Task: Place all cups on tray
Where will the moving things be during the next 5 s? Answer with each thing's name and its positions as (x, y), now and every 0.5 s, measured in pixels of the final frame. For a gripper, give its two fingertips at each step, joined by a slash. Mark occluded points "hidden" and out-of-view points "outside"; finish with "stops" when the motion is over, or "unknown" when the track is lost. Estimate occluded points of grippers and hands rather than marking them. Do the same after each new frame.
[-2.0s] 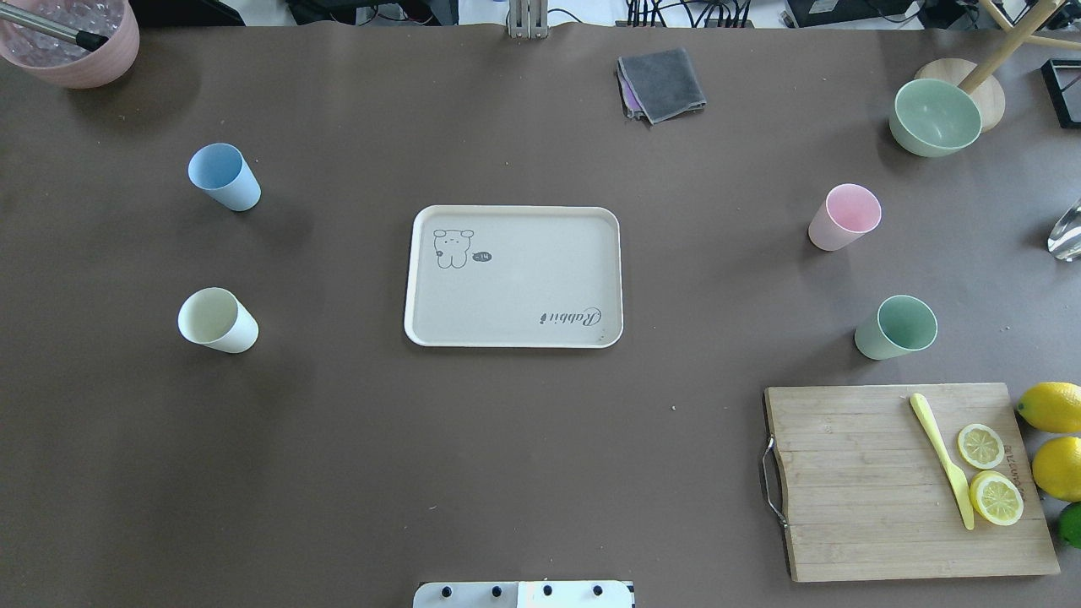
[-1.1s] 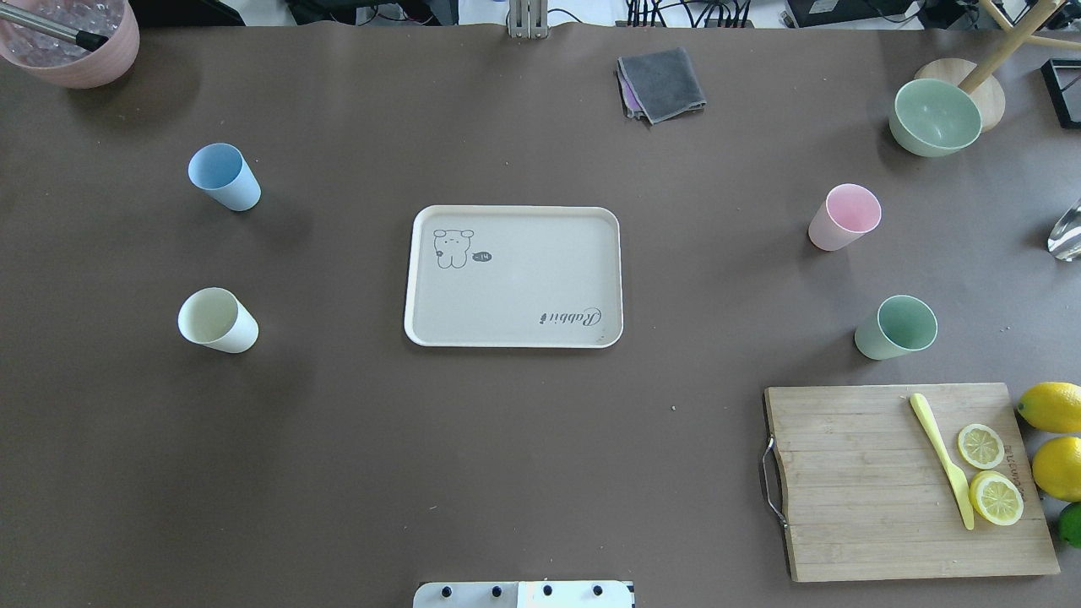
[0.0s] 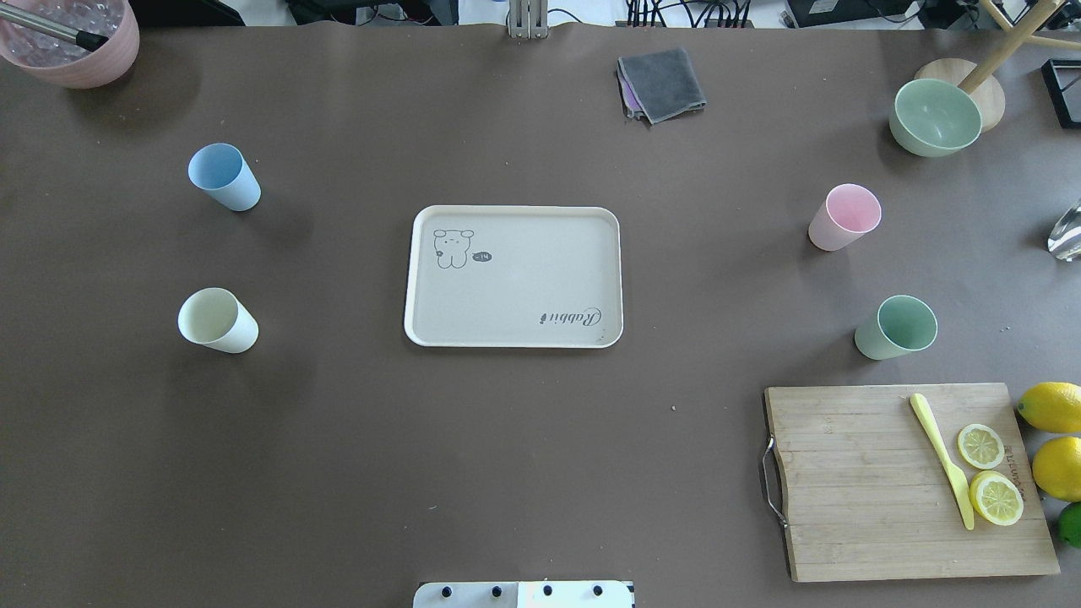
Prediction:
blue cup: (225, 176) (225, 176) (225, 176) (225, 176) (225, 176) (225, 176) (254, 183) (327, 201) (399, 219) (447, 231) (445, 230)
robot's left gripper: outside outside outside/(37, 142) (111, 131)/(165, 145) (152, 145)/(204, 159) (182, 167)/(211, 175) (214, 161)/(216, 162) (303, 178)/(305, 178) (418, 229)/(420, 229) (423, 227)/(426, 228) (394, 210)/(432, 213)
robot's right gripper: outside outside outside (1076, 187)/outside (1069, 189)/outside (1069, 190)/outside (1070, 192)/outside (1069, 198)/outside (1056, 202)/outside (1053, 203)/outside (1033, 209)/outside

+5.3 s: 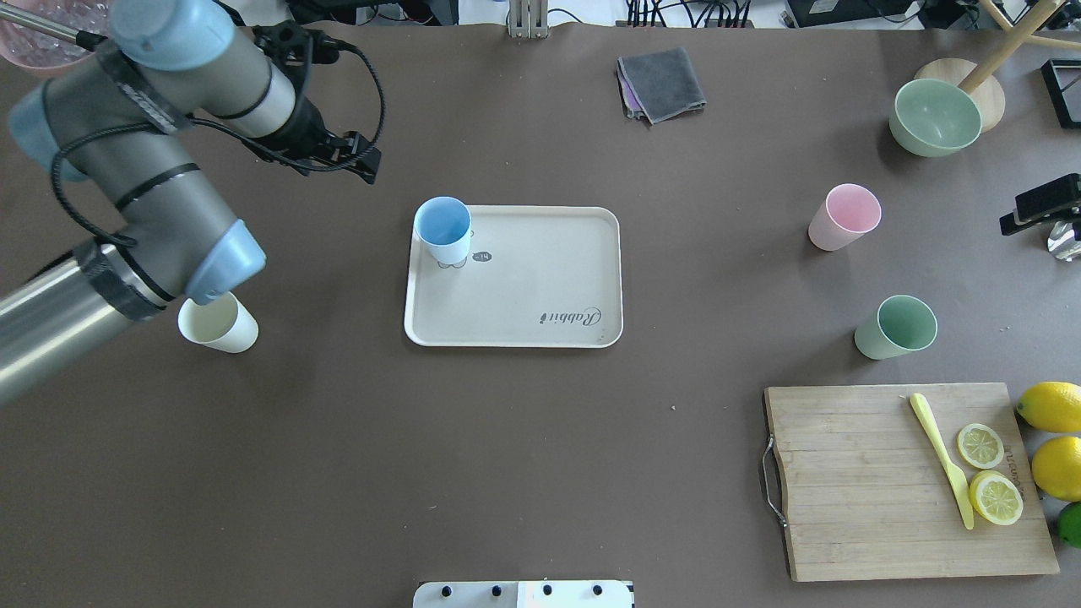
green cup: (897, 328) (897, 328) (897, 328) (868, 319) (809, 302) (750, 284) (674, 278) (576, 287) stops
robot's left gripper: (307, 168)/(366, 176) (106, 123)/(164, 145) (76, 129)/(133, 153) (76, 129)/(134, 153) (78, 128)/(136, 152) (79, 128)/(137, 152) (81, 128)/(139, 151) (83, 128)/(142, 151) (82, 130)/(141, 152) (67, 173)/(129, 189) (103, 271)/(163, 279)
robot's right gripper: (1004, 230)/(1072, 234) (954, 306)/(1027, 307) (924, 317)/(990, 312) (902, 325)/(955, 322) (904, 323)/(912, 323) (829, 291)/(831, 291) (676, 280)/(678, 281) (600, 289)/(602, 290) (583, 279)/(618, 293) (654, 217)/(722, 239) (813, 177)/(885, 186)

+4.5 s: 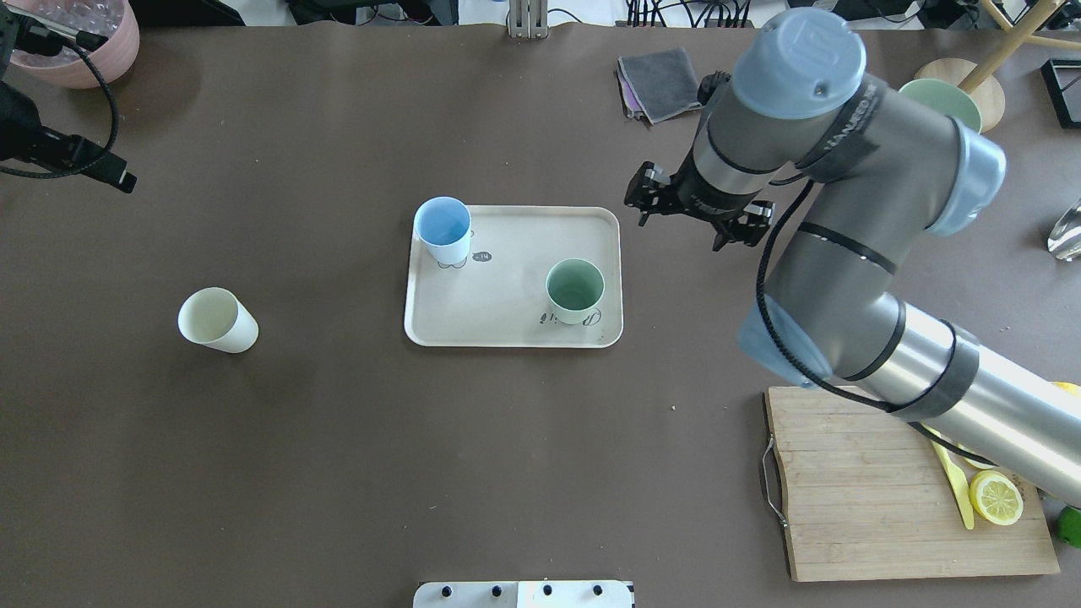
cream cup: (218, 321) (218, 321) (218, 321) (223, 320) (230, 319) (322, 308) (424, 296) (450, 301) stops
robot's left gripper: (68, 168)/(130, 185) (101, 267)/(160, 276) (131, 301)/(189, 309) (158, 315)/(208, 322) (202, 319)/(214, 321) (275, 287)/(277, 287) (403, 297)/(405, 297) (429, 300)/(431, 300) (406, 285)/(436, 287) (208, 210)/(276, 228) (74, 192)/(136, 225)
robot's right gripper: (646, 220)/(713, 243) (806, 177)/(878, 187) (900, 175)/(974, 177) (923, 184)/(996, 183) (939, 191)/(1010, 189) (970, 186)/(1039, 184) (983, 184)/(1051, 181) (982, 183)/(1050, 179) (977, 176)/(1045, 172) (943, 175)/(1010, 170) (894, 194)/(956, 190)

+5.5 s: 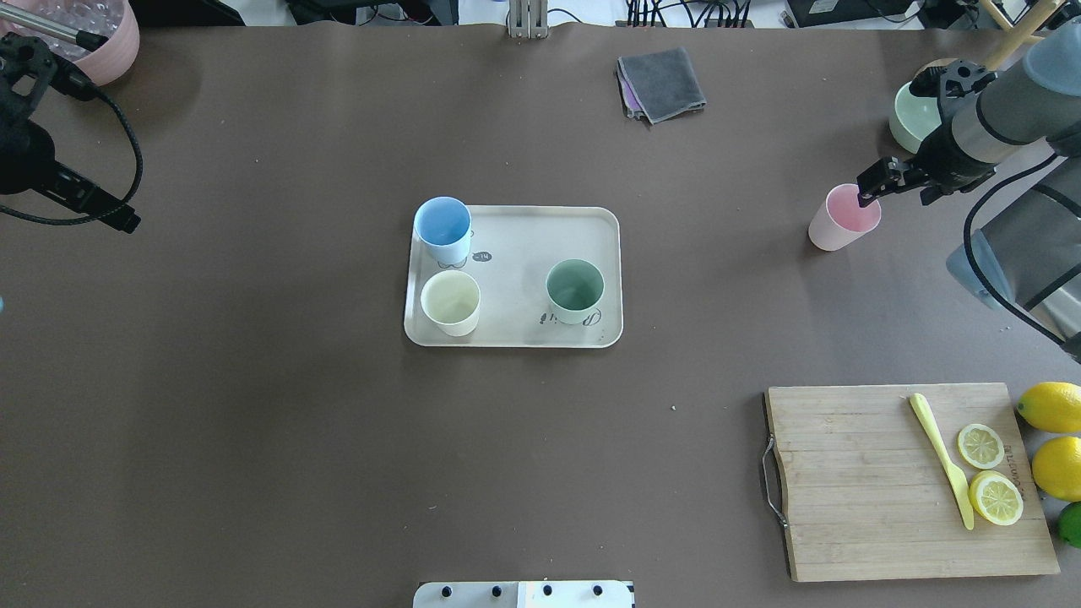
pink cup: (844, 216) (844, 216) (817, 201) (724, 186) (636, 211) (595, 228) stops
robot's left gripper: (70, 190)/(132, 224) (70, 190)/(132, 224) (72, 191)/(133, 225) (73, 193)/(134, 226) (74, 192)/(135, 225) (79, 189)/(141, 220) (69, 187)/(133, 216) outside/(3, 189) outside outside outside
robot's right gripper: (863, 202)/(921, 200) (847, 223)/(889, 222) (843, 209)/(844, 209) (742, 196)/(744, 196) (636, 222)/(638, 223) (607, 229)/(617, 233) (605, 176)/(660, 196) (772, 127)/(843, 134) (1023, 163)/outside outside outside

